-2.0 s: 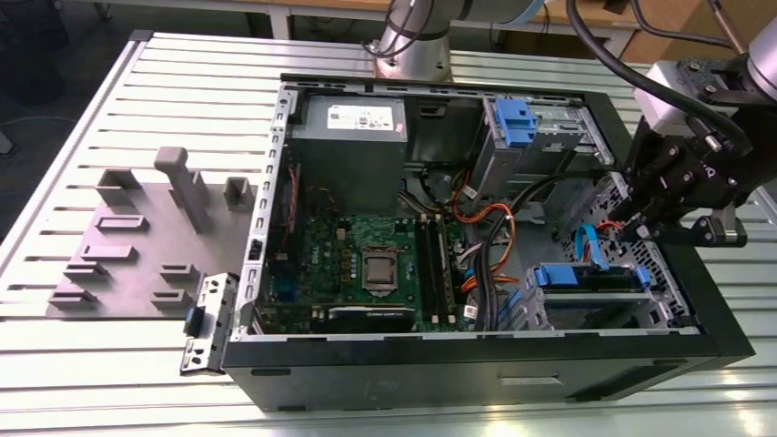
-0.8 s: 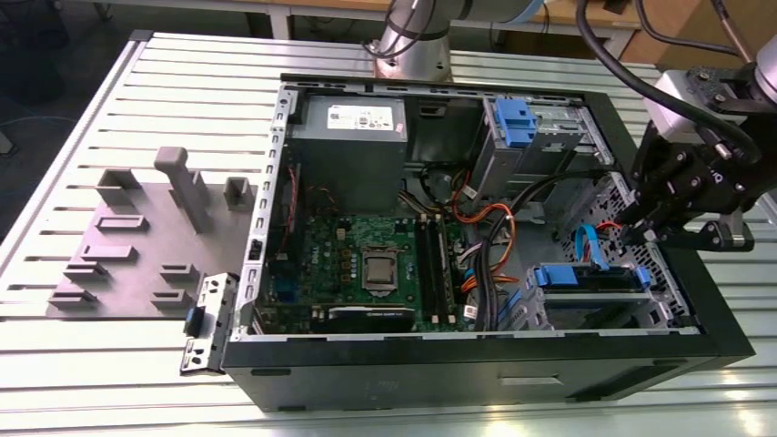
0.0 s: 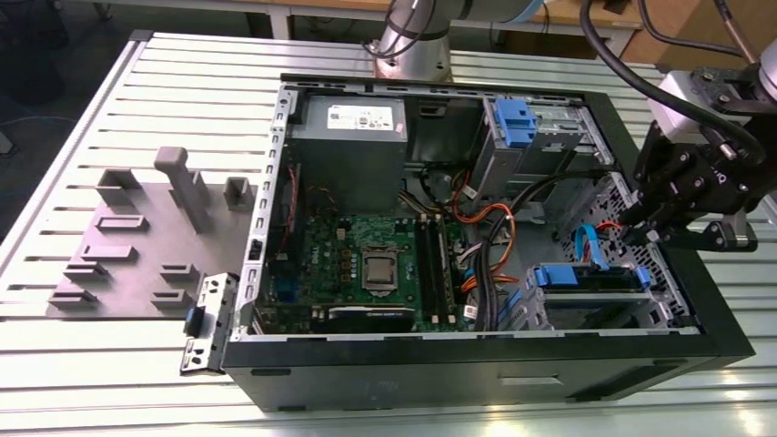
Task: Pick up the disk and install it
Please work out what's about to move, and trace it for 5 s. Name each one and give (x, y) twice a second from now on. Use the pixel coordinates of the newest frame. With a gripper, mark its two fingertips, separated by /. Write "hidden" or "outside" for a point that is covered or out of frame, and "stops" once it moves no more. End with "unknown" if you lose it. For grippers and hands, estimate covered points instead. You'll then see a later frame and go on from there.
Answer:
black robot gripper: (619, 221)/(626, 242) (620, 227)/(622, 238) (620, 227)/(622, 238) (619, 227)/(620, 238) (611, 227)/(612, 239) (610, 229)/(611, 241) (611, 231)/(612, 243) (613, 233)/(614, 245) (614, 235)/(616, 247) (616, 237)/(618, 249) (618, 241)/(621, 253)

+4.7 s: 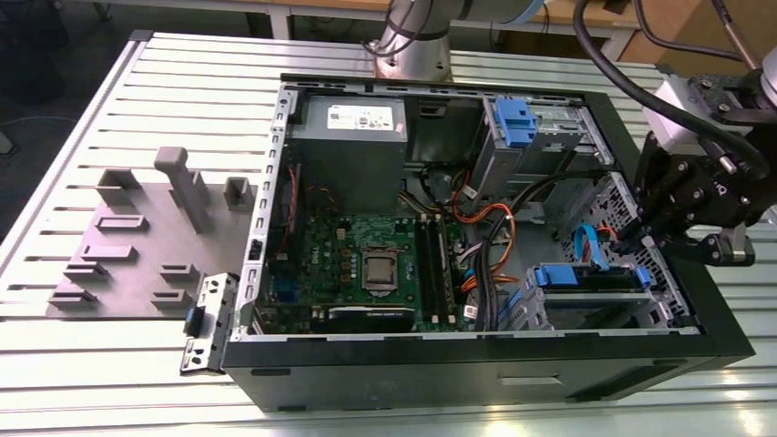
black robot gripper: (617, 238)/(619, 250) (619, 243)/(622, 255) (622, 248)/(624, 260) (622, 250)/(624, 262) (621, 252)/(624, 264) (620, 252)/(623, 265) (619, 254)/(621, 266) stops

